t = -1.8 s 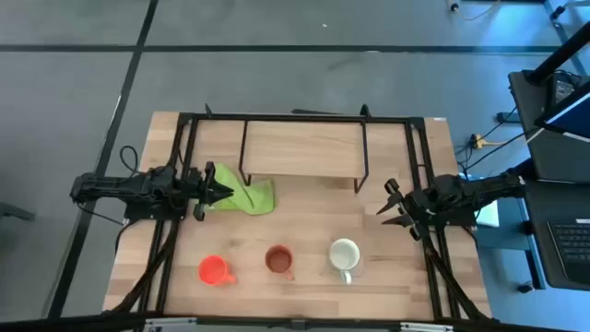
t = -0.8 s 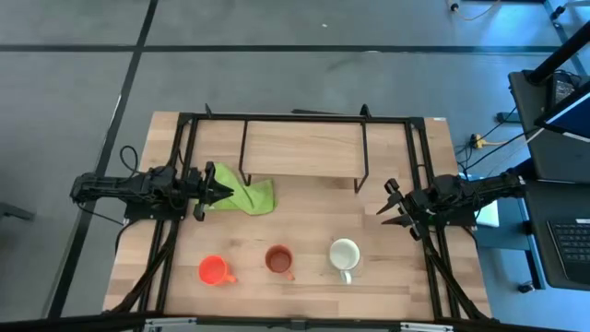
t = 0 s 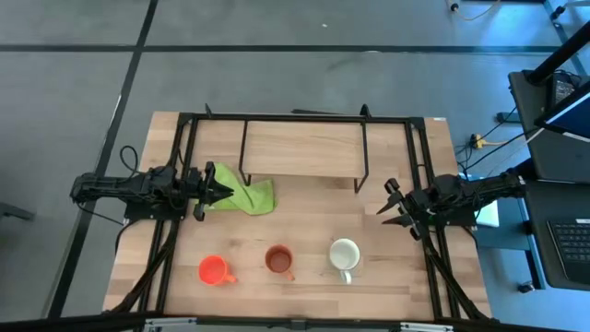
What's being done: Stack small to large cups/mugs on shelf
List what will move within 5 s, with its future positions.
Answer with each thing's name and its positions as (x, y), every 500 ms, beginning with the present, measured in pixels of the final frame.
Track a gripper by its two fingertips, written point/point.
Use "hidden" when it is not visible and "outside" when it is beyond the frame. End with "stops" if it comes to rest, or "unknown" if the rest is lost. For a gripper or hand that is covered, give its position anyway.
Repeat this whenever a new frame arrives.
gray-green mug with white interior: (345, 256) (345, 256) (345, 256) (345, 256) (345, 256) (345, 256) (343, 254) (341, 229) (341, 189) (343, 151) (339, 147)
robot's right gripper: (381, 223)/(376, 214) (383, 157)/(381, 158) (388, 157)/(385, 155) (374, 192)/(379, 186) (350, 235)/(358, 226) (343, 246)/(352, 238) (349, 239)/(350, 238) (338, 231)/(339, 230) (343, 165)/(344, 163) (349, 137)/(350, 135) (338, 134)/(340, 130)

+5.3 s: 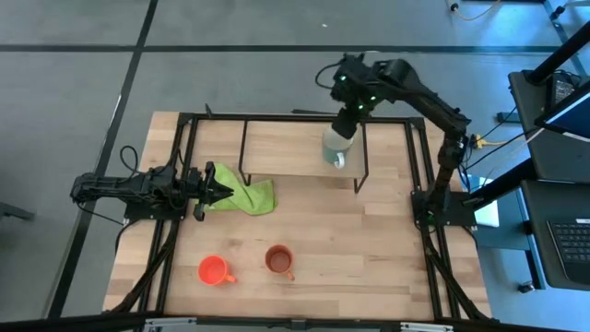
robot's right gripper: (340, 120)/(344, 114) (342, 163)/(345, 154) (301, 212)/(306, 205) (298, 235)/(302, 230) (298, 239)/(303, 232) (285, 240)/(289, 233) (286, 255)/(289, 247) (281, 254)/(284, 246) (279, 255)/(281, 246) (280, 258)/(276, 250) (275, 240)/(272, 232)

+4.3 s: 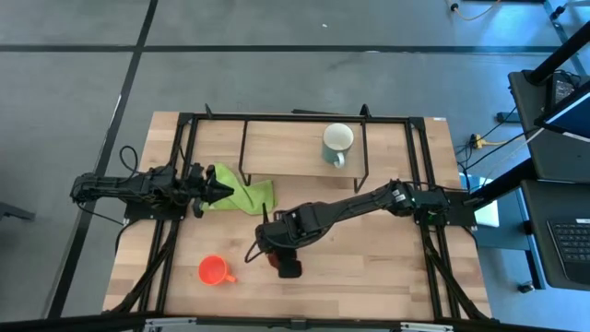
terracotta mug: (281, 257) (281, 257) (281, 257) (281, 256) (281, 256) (280, 254) (279, 246) (278, 244) hidden hidden hidden
robot's right gripper: (278, 257)/(277, 248) (275, 241)/(272, 233) (277, 253)/(274, 245) (276, 251)/(274, 244) (277, 249)/(275, 242) (277, 244)/(277, 240) (280, 234)/(280, 233) (286, 233)/(288, 230) (291, 236)/(293, 234) (285, 231)/(292, 222) (295, 232)/(302, 223)

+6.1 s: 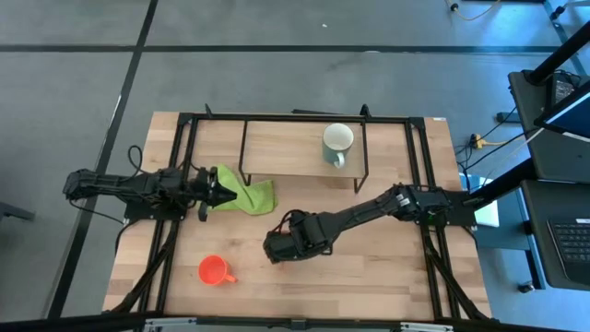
terracotta mug: hidden hidden (281, 243) hidden hidden (296, 221) (298, 195) (300, 167) (300, 160) (299, 153) (299, 149)
robot's right gripper: (289, 248)/(300, 248) (293, 248)/(305, 248) (292, 250)/(303, 250) (294, 247)/(295, 247) (289, 240)/(290, 240) (307, 217)/(309, 216) (309, 186)/(310, 186) (307, 157)/(309, 157) (310, 144)/(312, 144) (311, 146)/(313, 146) (311, 149)/(313, 149)

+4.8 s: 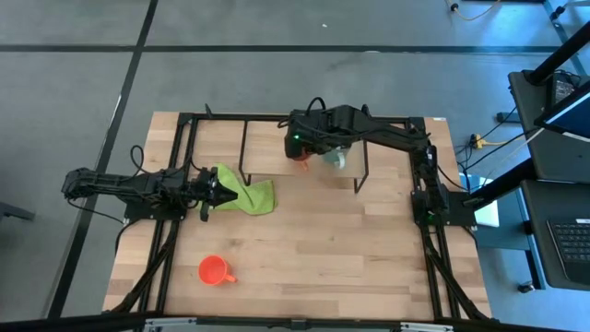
robot's left gripper: (238, 196)/(238, 198) (238, 196)/(238, 198) (238, 196)/(238, 198) (238, 197)/(237, 199) (238, 197)/(237, 199) (238, 197)/(237, 199) (238, 197)/(237, 199) (226, 179)/(225, 181) (267, 174)/(267, 176) (280, 152)/(280, 154) (285, 146)/(285, 148)
robot's right gripper: (310, 146)/(311, 146) (312, 149)/(314, 149) (310, 147)/(312, 147) (309, 146)/(313, 146) (309, 141)/(314, 141) (301, 128)/(306, 127) (265, 152)/(270, 151) (265, 208)/(270, 206) (282, 257)/(286, 257) (274, 249)/(279, 249) (265, 240)/(270, 240)

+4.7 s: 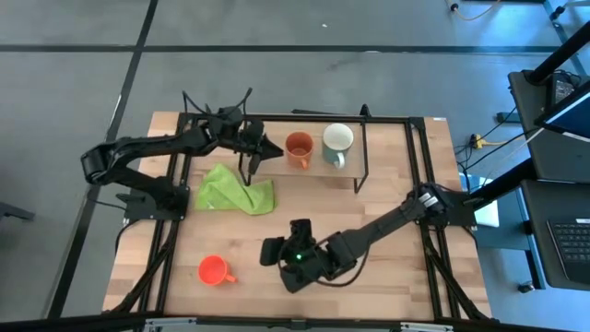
robot's left gripper: (284, 152)/(284, 154) (284, 142)/(284, 144) (285, 148)/(285, 150) (288, 147)/(288, 148) (286, 144)/(286, 145) (266, 156)/(266, 157) (266, 167)/(266, 167) (264, 176)/(264, 177) stops
robot's right gripper: (266, 241)/(271, 241) (265, 240)/(270, 240) (265, 240)/(270, 240) (265, 240)/(270, 240) (275, 239)/(279, 239) (291, 225)/(296, 224) (309, 193)/(309, 193) (310, 176)/(310, 176) (310, 168)/(310, 168) stops

